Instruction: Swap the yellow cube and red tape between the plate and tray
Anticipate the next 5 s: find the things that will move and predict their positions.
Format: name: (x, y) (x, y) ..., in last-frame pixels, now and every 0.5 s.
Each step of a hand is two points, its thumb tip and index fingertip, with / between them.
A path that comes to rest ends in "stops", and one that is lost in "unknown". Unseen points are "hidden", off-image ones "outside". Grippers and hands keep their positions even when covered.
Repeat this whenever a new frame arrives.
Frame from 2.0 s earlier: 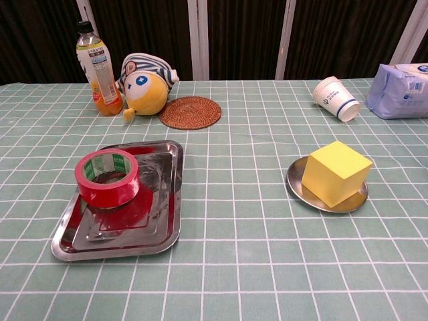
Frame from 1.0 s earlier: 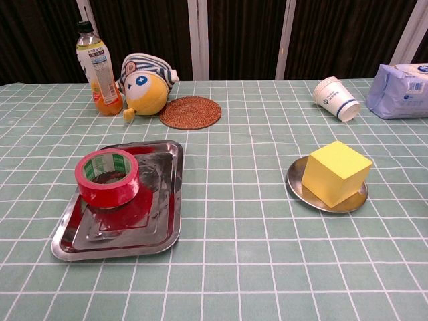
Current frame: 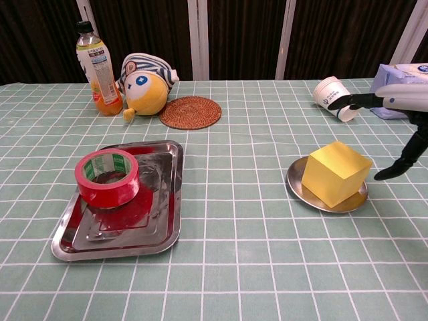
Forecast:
yellow cube: (336, 174) (336, 174) (332, 173) (319, 156) (284, 136) (255, 142) (253, 145) stops
left robot hand: outside outside outside outside outside outside outside outside (43, 180)/(93, 114) (100, 189)/(140, 128) (105, 201)/(144, 141)
right robot hand: (375, 177)/(328, 108) (354, 184)/(311, 121) (341, 187)/(310, 148) (322, 171)/(299, 129) (283, 150)/(265, 109) (261, 152)/(241, 105) (333, 158)/(313, 91) (427, 164)/(415, 88) outside outside outside

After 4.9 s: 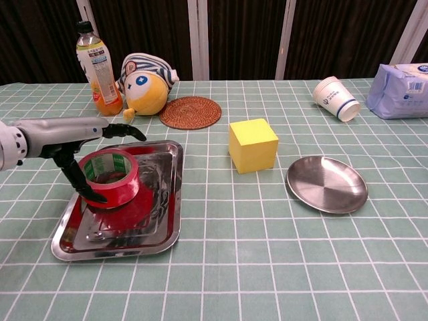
yellow cube: (253, 145) (253, 145) (253, 145) (253, 145) (253, 145) (257, 145) (257, 145) (257, 145) (257, 145) (260, 151) (256, 134)
red tape roll: (108, 178) (106, 181) (108, 180) (135, 150) (209, 173) (249, 201) (251, 205) stops
left robot hand: (106, 201)/(145, 139) (100, 203)/(138, 149) (101, 201)/(134, 153) (127, 173)/(158, 118) (205, 198)/(231, 141) (241, 221)/(270, 162) (228, 187)/(257, 122) (245, 150)/(271, 94) (256, 165)/(276, 116) (268, 170)/(286, 131) (271, 144)/(283, 114)

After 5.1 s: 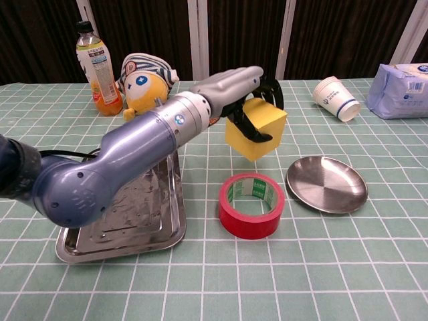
yellow cube: (255, 129) (145, 111) (96, 162) (90, 173) stops
red tape roll: (251, 205) (251, 205) (251, 205) (251, 205) (251, 205) (251, 205) (251, 205) (251, 205) (253, 210) (275, 176) (320, 162)
left robot hand: (272, 138)/(282, 109) (155, 122)/(173, 87) (94, 180)/(119, 142) (101, 182)/(124, 133) outside outside outside outside outside outside outside
right robot hand: outside outside outside outside (427, 211)/(419, 130) (332, 201)/(282, 118) (263, 227)/(215, 151) (263, 235)/(215, 165) (258, 235)/(220, 179) (280, 199)/(247, 150) (324, 180)/(296, 137)

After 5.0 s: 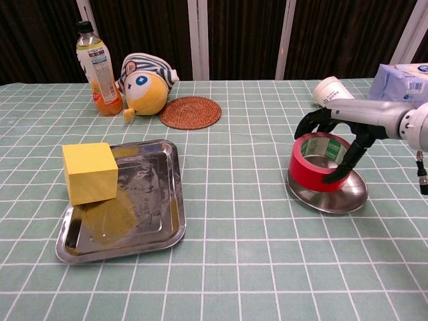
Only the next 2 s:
red tape roll: (320, 162) (331, 172) (332, 176) stops
right robot hand: (324, 180)/(296, 137) (335, 189)/(306, 147) (343, 190)/(308, 131) (411, 156)/(391, 83) outside

